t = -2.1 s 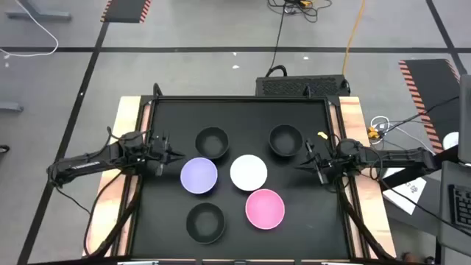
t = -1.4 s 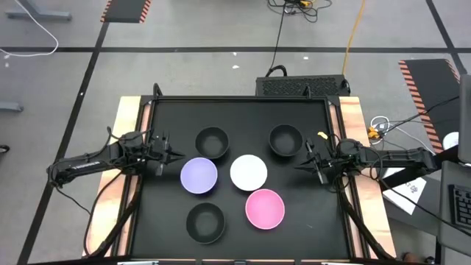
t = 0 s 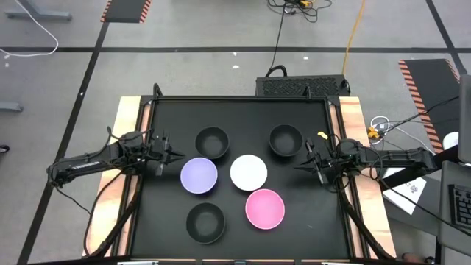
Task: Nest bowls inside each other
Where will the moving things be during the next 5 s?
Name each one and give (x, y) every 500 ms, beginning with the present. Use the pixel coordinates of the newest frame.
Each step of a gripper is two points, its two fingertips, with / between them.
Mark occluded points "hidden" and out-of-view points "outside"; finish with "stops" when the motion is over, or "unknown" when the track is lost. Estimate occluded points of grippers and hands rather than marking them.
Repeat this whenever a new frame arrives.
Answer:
left gripper: (185, 155)/(185, 157) (185, 155)/(185, 157) (185, 155)/(185, 157) (185, 155)/(185, 157) (185, 155)/(185, 157) (185, 155)/(185, 157) (185, 155)/(185, 157) (185, 155)/(185, 156) (185, 153)/(185, 155) (182, 148)/(182, 150) (177, 141)/(177, 145)

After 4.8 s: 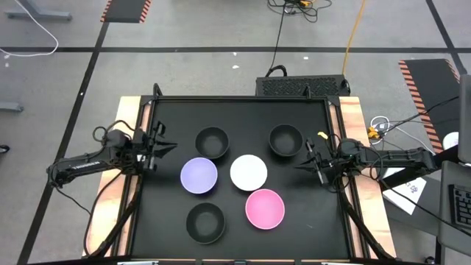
left gripper: (177, 144)/(177, 146) (176, 138)/(176, 143) (176, 132)/(176, 140) (177, 120)/(180, 135) stops
right gripper: (295, 166)/(295, 169) (296, 155)/(296, 159) (298, 144)/(298, 149) (301, 127)/(298, 137) (298, 126)/(295, 136) (297, 125)/(294, 136) (296, 130)/(294, 142) (296, 134)/(294, 146) (291, 136)/(289, 149) stops

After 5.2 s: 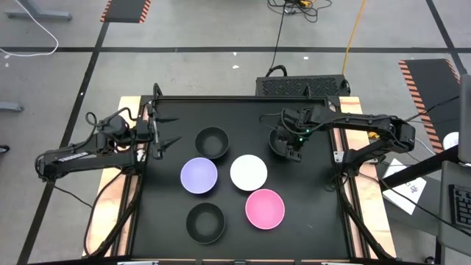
black bowl: (286, 141) (285, 138) (284, 136) (284, 135) (284, 135) (284, 134) (286, 130) (280, 128) (264, 129) (254, 143) (248, 155)
right gripper: (288, 141)/(287, 152) (288, 143)/(287, 152) (288, 146)/(288, 151) (288, 146)/(287, 150) (288, 146)/(287, 150) (287, 145)/(287, 149) (287, 142)/(287, 146) (282, 140)/(282, 144) (268, 142)/(268, 145) (260, 155)/(261, 159) (253, 167)/(255, 170)

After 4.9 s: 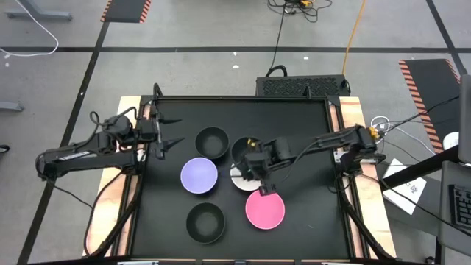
black bowl: (248, 154) (246, 160) (248, 169) (251, 165) stops
white bowl: (249, 173) (249, 173) (249, 173) (251, 169) (255, 166) stops
right gripper: (254, 166)/(255, 169) (252, 172)/(253, 175) (255, 180)/(256, 183) (256, 176)/(257, 180) (258, 174)/(259, 178) (258, 173)/(260, 178) (258, 171)/(260, 179) (258, 167)/(260, 176) (256, 161)/(258, 170) (262, 154)/(264, 163) (287, 149)/(287, 156)

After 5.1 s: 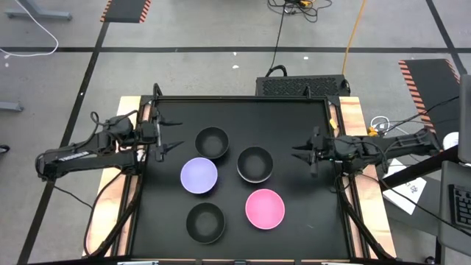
purple bowl: (199, 175) (199, 175) (199, 175) (199, 175) (199, 175) (199, 175) (199, 175) (199, 175) (199, 175) (192, 185) (192, 185)
left gripper: (183, 124)/(185, 141) (188, 118)/(191, 135) (207, 118)/(204, 134) (205, 124)/(194, 136) (202, 132)/(191, 141) (204, 140)/(194, 146) (206, 143)/(197, 149) (208, 145)/(199, 152) (207, 147)/(200, 152) (205, 146)/(202, 149) (209, 139)/(206, 142)

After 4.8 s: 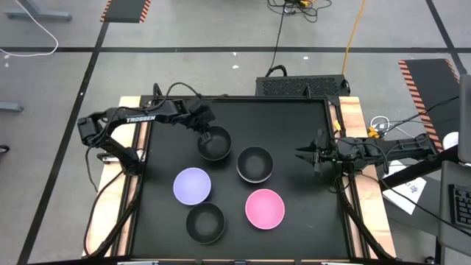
black bowl: (255, 164) (255, 164) (255, 164) (255, 164) (255, 164) (255, 164) (252, 167) (248, 170) (246, 170) (244, 170) (248, 172)
black bowl: (214, 144) (222, 137) (239, 148) (248, 155) (250, 156) (250, 162) (251, 165) (248, 168) (246, 169) (244, 168) (248, 171)
white bowl: (255, 166) (255, 166) (255, 166) (255, 166) (255, 166) (255, 166) (252, 168) (248, 171) (246, 172) (244, 171) (248, 174)
left gripper: (207, 142)/(204, 145) (213, 135)/(210, 138) (231, 146)/(228, 148) (241, 152)/(237, 154) (243, 151)/(239, 154) (245, 159)/(241, 161) (246, 162)/(243, 164) (246, 165)/(242, 167) stops

